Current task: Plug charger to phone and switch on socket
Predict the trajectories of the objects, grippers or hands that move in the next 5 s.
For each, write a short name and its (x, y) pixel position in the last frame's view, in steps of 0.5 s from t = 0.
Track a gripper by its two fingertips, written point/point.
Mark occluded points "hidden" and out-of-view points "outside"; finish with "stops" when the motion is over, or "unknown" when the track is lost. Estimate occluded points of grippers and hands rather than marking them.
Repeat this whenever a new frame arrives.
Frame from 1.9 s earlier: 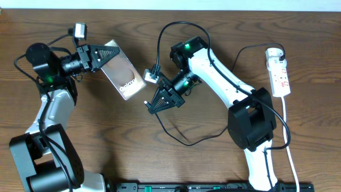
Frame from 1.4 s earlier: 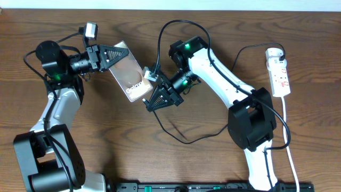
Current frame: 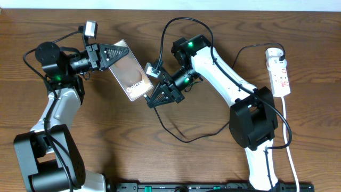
Galaxy smartphone: (131, 70) (131, 69) (131, 69) (132, 69) (133, 69) (134, 68) (133, 67) (130, 65) (127, 64) (129, 64) (130, 64)
robot's left gripper: (127, 50)/(127, 50) (127, 49)/(127, 49) (127, 49)/(127, 49) (128, 49)/(128, 49) (130, 49)/(130, 49) (130, 49)/(130, 49) (130, 48)/(130, 48) (130, 47)/(130, 47) (123, 44)/(123, 44) (126, 45)/(126, 44) (120, 43)/(120, 42)
robot's right gripper: (150, 105)/(150, 105) (150, 105)/(150, 105) (149, 105)/(149, 105) (149, 104)/(149, 104) (149, 104)/(149, 104) (151, 103)/(151, 103) (150, 102)/(150, 102) (150, 100)/(150, 100) stops

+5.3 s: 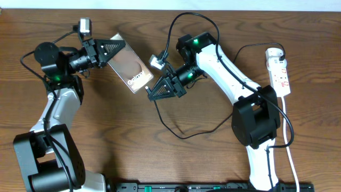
robot's left gripper: (124, 43)/(124, 43) (125, 44)/(125, 43) (125, 44)/(125, 43) (125, 44)/(125, 43) (125, 44)/(125, 43) (125, 44)/(125, 43) (127, 45)/(127, 45) (128, 47)/(128, 47) stops

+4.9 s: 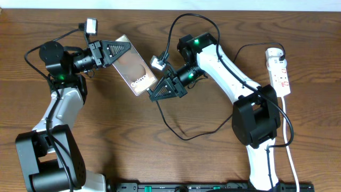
Galaxy smartphone: (134, 65) (133, 64) (134, 63) (136, 62) (146, 77) (132, 76) (120, 84) (120, 104) (120, 112) (121, 118) (121, 118)
robot's left gripper: (130, 46)/(130, 46) (129, 46)/(129, 46) (130, 45)/(130, 45) (132, 44)/(133, 44) (146, 58)/(146, 58) (135, 58)/(135, 58) (114, 66)/(114, 66) (114, 91)/(114, 90) (111, 109)/(112, 108) (110, 111)/(110, 110) (110, 112)/(111, 107)
robot's right gripper: (151, 98)/(151, 98) (150, 94)/(150, 94) (150, 92)/(150, 92) (152, 91)/(152, 91) (150, 92)/(147, 86) (150, 93)/(146, 84) (150, 95)/(149, 85) (155, 91)/(169, 84) stops

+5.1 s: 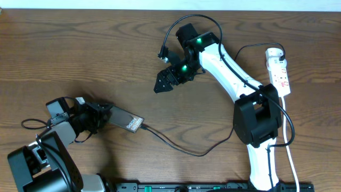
robot's left gripper: (110, 113)/(111, 105) (111, 119)/(113, 106) (110, 128)/(113, 112) (98, 131)/(103, 114) (83, 100)/(95, 83) (114, 79)/(139, 72) stops
robot's right gripper: (156, 90)/(171, 83) (156, 90)/(171, 83) (156, 90)/(171, 83) (156, 90)/(171, 83) (156, 90)/(171, 82) (180, 70)/(197, 70) (275, 28)/(301, 34) (312, 49)/(340, 61) (282, 61)/(302, 68) (266, 63)/(283, 69) (265, 64)/(283, 69)

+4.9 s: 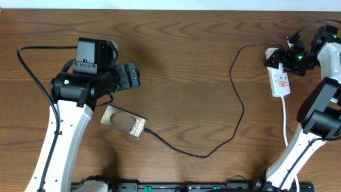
robot's left gripper: (113, 79)/(139, 74) (113, 80)/(139, 74) (113, 80)/(139, 75) (113, 80)/(139, 75) (113, 80)/(139, 75) (113, 81)/(139, 75) (113, 81)/(139, 75) (112, 82)/(138, 76) (97, 76)/(128, 81) (82, 100)/(114, 103) (90, 108)/(117, 109)
robot's right gripper: (265, 64)/(283, 69) (265, 64)/(283, 69) (265, 64)/(283, 70) (264, 62)/(281, 69) (265, 63)/(283, 71) (278, 58)/(299, 68) (311, 33)/outside stops

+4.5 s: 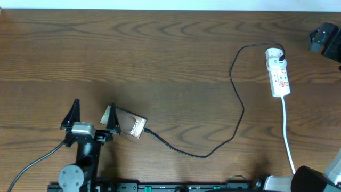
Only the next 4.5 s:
robot's left gripper: (82, 100)/(114, 103) (90, 108)/(117, 109) stops
robot's right gripper: (311, 34)/outside (311, 34)/outside (311, 34)/outside (297, 24)/(330, 31) (256, 78)/(291, 73) (256, 104)/(284, 107) (269, 106)/(297, 115) stops

